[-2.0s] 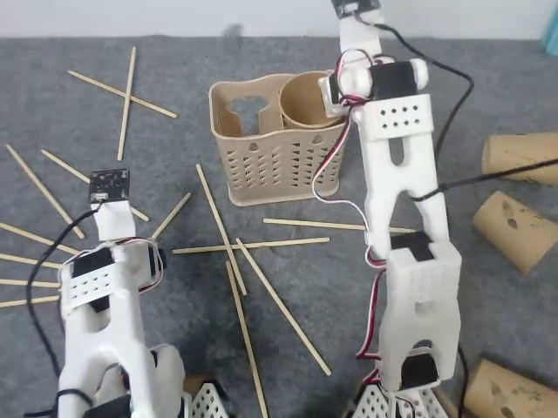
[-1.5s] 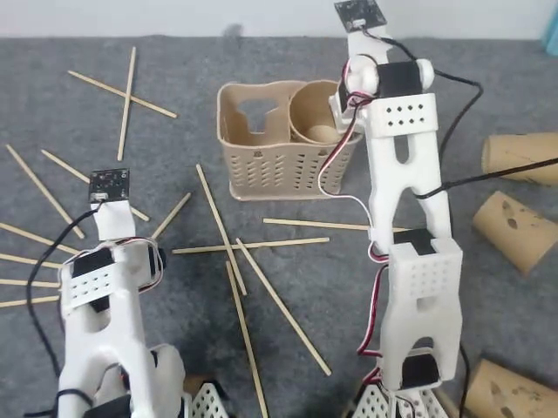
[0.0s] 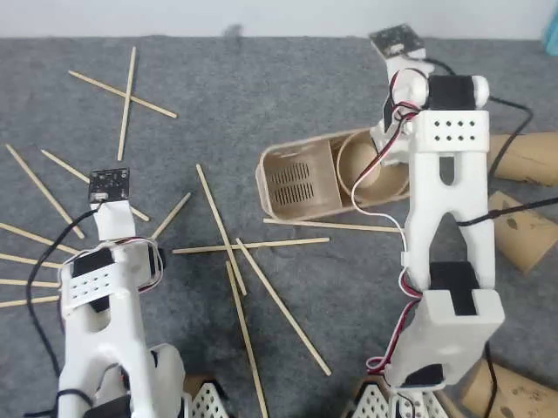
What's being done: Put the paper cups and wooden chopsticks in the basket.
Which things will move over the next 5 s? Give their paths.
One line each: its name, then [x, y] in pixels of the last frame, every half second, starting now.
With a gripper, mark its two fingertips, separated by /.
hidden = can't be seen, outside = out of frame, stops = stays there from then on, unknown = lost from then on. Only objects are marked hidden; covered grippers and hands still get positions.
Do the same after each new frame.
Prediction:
beige plastic basket: [337, 172] [324, 149] [322, 146] [320, 144] [320, 144] [311, 145] [297, 149] stops
brown paper cup: [373, 167] [360, 125] [355, 118] [352, 114] [352, 114] [343, 116] [330, 121] stops
brown paper cup: [518, 231] [518, 231] [518, 231] [518, 231] [518, 231] [518, 231] [518, 231] [518, 231] [518, 231] [518, 231] [502, 216]
right gripper: [393, 163]/[404, 159] [378, 145]/[390, 142] [394, 143]/[415, 141] [412, 148]/[435, 148] [423, 155]/[439, 159] [402, 159]/[416, 162] [383, 171]/[397, 172] [436, 200]/[451, 205] [517, 247]/[534, 261] [541, 264]/[555, 279] [528, 243]/[538, 252]

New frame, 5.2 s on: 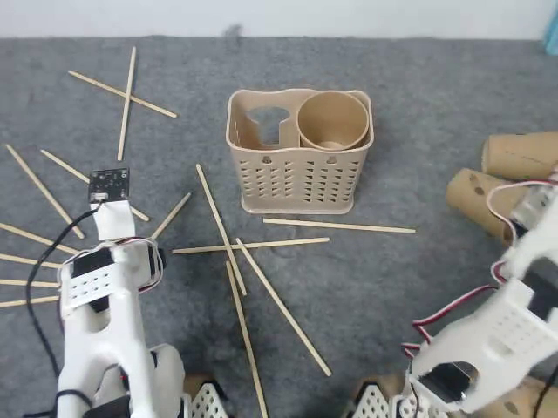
brown paper cup: [492, 206] [452, 170] [455, 163] [456, 160] [459, 144] [433, 124] [385, 109] [337, 95] [345, 99] [345, 105] [335, 116]
right gripper: [518, 230]/[527, 237] [462, 172]/[472, 177] [470, 164]/[485, 170] [472, 166]/[487, 173] [474, 156]/[486, 162] [452, 140]/[463, 144] [410, 128]/[422, 130] [368, 115]/[380, 115] [372, 119]/[384, 119] [369, 123]/[383, 123] [389, 131]/[418, 131]

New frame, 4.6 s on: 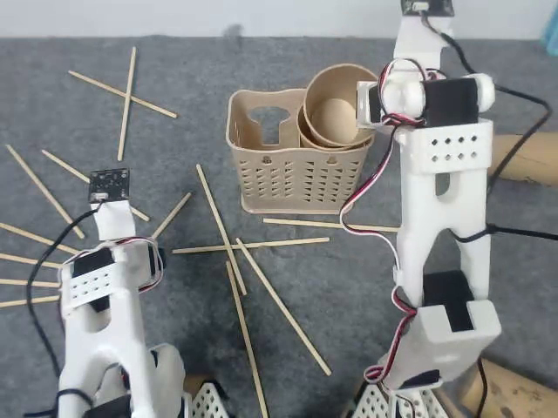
brown paper cup: [344, 106] [333, 118] stops
right gripper: [368, 124]/[382, 124] [394, 132]/[427, 132] [362, 152]/[390, 148] [332, 125]/[351, 123] [344, 115]/[359, 112] [357, 104]/[367, 101] [432, 243]/[443, 242] [521, 344]/[530, 349] [518, 393]/[532, 394] [510, 396]/[534, 396] [507, 388]/[534, 388]

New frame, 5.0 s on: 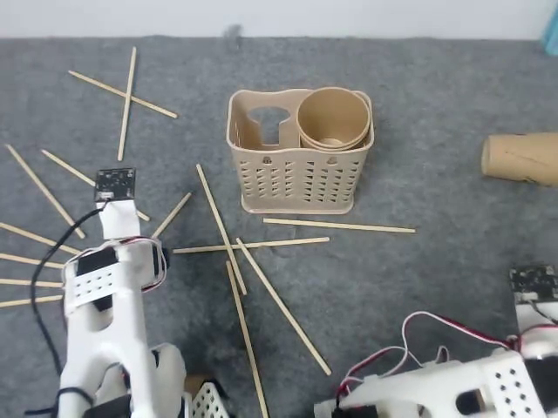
right gripper: [507, 388]/[534, 388] [506, 392]/[535, 387] [506, 396]/[536, 387] [507, 397]/[537, 386] [508, 397]/[538, 386] [508, 393]/[537, 382] [506, 383]/[535, 373] [513, 391]/[541, 381] [513, 398]/[540, 386] stops

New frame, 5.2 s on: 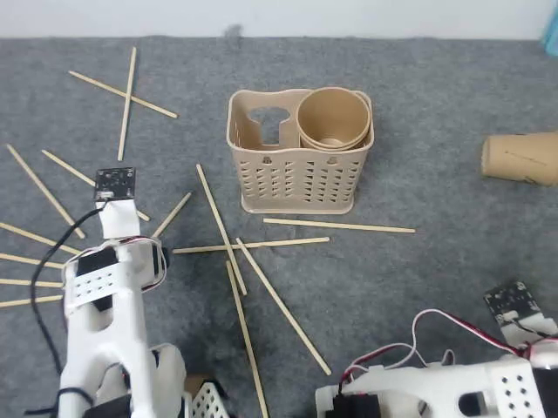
brown paper cup: hidden [525, 408] [524, 406] [523, 401] [524, 394] [526, 386] [528, 379] [540, 360] [549, 336] [548, 338] [536, 319]
brown paper cup: [526, 159] [526, 159] [526, 159] [526, 159] [526, 158] [526, 157] [526, 157] [525, 147] stops
right gripper: [512, 401]/[539, 388] [487, 379]/[513, 376] [475, 369]/[499, 369] [472, 369]/[496, 368] [469, 368]/[493, 367] [465, 367]/[489, 364] [462, 366]/[485, 361] [503, 356]/[523, 360] [542, 385]/[556, 392] outside outside

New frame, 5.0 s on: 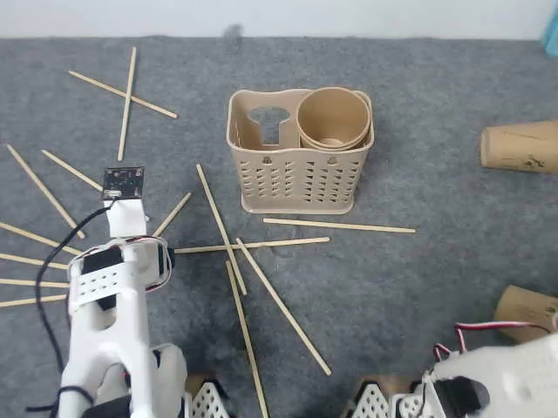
brown paper cup: [536, 319] [521, 294] [518, 277] [518, 261] [519, 258] [519, 259] [515, 277] [510, 299] [522, 320] [524, 323] [520, 321]
right gripper: outside [542, 283]/[556, 296] [543, 278]/[556, 291] [544, 273]/[556, 285] [547, 261]/[556, 273] [535, 238]/[548, 248] [525, 252]/[538, 259] [516, 276]/[529, 280] [540, 305]/[550, 311] [546, 309]/[556, 315] [542, 307]/[554, 313]

